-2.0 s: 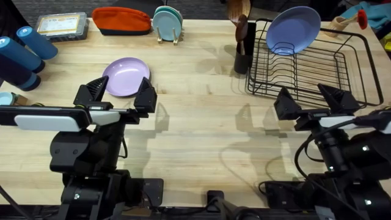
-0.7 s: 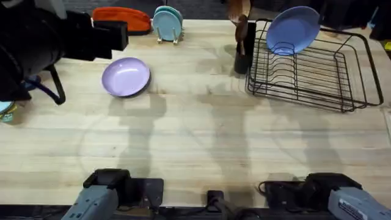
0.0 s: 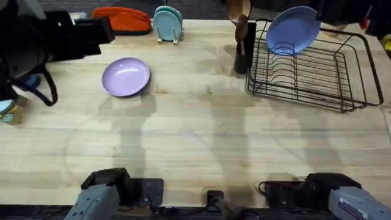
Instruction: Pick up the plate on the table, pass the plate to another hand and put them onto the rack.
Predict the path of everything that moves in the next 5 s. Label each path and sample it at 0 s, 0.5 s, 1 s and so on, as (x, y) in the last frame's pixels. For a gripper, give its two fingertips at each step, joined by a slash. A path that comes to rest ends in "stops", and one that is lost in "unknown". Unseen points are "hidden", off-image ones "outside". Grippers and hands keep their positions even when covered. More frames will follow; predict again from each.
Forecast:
purple plate: (126, 77) (126, 77) (126, 77) (126, 77) (124, 78) (123, 78) (128, 73) (143, 57) (159, 43) (176, 37) (193, 31)
left gripper: (60, 35)/(111, 29) (66, 65)/(103, 53) (79, 79)/(111, 67) (85, 89)/(113, 79) (92, 89)/(111, 82) (99, 89)/(109, 84) (108, 80)/(112, 78) (121, 58)/(124, 56) (134, 39)/(137, 38) (150, 35)/(153, 34) (166, 31)/(169, 29)
right gripper: (318, 15)/(362, 20) (321, 15)/(364, 21) (321, 15)/(364, 21) (321, 15)/(364, 21) (321, 14)/(364, 19) (321, 13)/(364, 18) (321, 12)/(363, 17) (320, 11)/(363, 17) (316, 10)/(358, 16) (297, 8)/(331, 15) (278, 7)/(304, 15)

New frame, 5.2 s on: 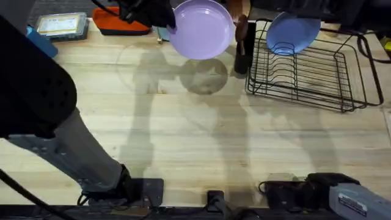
purple plate: (200, 29) (200, 40) (200, 43) (200, 44) (200, 44) (200, 45) (199, 51) (235, 41) (270, 32) (308, 17) (326, 7)
left gripper: (172, 29)/(175, 28) (172, 38)/(175, 36) (172, 40)/(175, 38) (172, 40)/(175, 38) (172, 40)/(175, 38) (171, 41)/(177, 37) (164, 43)/(187, 31) (147, 29)/(171, 19) (129, 15)/(156, 7) (119, 6)/(147, 0) (119, 5)/(147, 0)
right gripper: (271, 6)/(293, 15) (242, 21)/(265, 30) (228, 35)/(252, 45) (220, 47)/(243, 57) (215, 49)/(236, 60) (218, 52)/(228, 58) (223, 55)/(226, 57) (262, 46)/(265, 49) (300, 36)/(304, 40) (336, 18)/(340, 22) (346, 3)/(350, 5)

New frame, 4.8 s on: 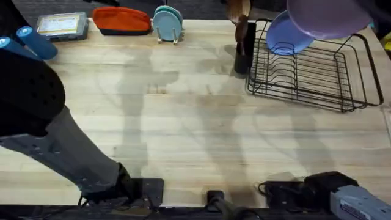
purple plate: (331, 4) (318, 12) (310, 20) (302, 27) (294, 34) stops
right gripper: (354, 0)/(359, 4) (332, 7)/(336, 8) (320, 14)/(324, 14) (308, 21)/(312, 20) (296, 33)/(300, 31) (292, 42)/(301, 29) (285, 53)/(302, 25) (285, 45)/(305, 22) (280, 36)/(305, 26) (272, 37)/(302, 34) (279, 34)/(313, 34)

